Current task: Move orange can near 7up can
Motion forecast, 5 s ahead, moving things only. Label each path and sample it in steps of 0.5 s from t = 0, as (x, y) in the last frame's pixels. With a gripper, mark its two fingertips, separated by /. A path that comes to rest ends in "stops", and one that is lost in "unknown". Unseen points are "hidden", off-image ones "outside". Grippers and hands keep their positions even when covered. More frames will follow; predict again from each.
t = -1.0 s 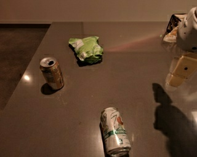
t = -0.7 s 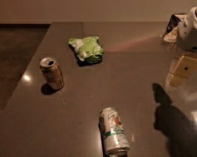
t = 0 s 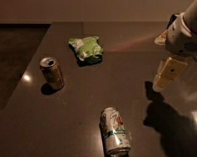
robot gripper: (156, 90)/(155, 41) (145, 90)/(148, 45) (130, 92)/(137, 48) (120, 92)/(129, 49) (119, 90)/(129, 47) (101, 89)/(111, 48) (84, 87)/(94, 48) (67, 86)/(77, 49) (51, 89)/(63, 52) (42, 88)/(53, 55) (39, 83)/(47, 59)

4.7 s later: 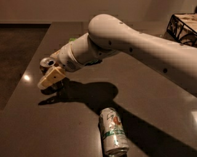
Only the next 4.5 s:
orange can: (52, 74) (52, 73) (57, 73) (66, 74) (76, 80) (87, 86) (93, 90) (98, 93) (100, 94) (100, 94)
robot gripper: (40, 87)/(49, 57) (39, 81)/(46, 60) (45, 77)/(52, 60) (54, 78)/(61, 60) (64, 84)/(72, 64) (76, 91)/(83, 70) (83, 95)/(88, 74) (88, 99)/(92, 78) (90, 102)/(94, 78) (91, 103)/(95, 78)

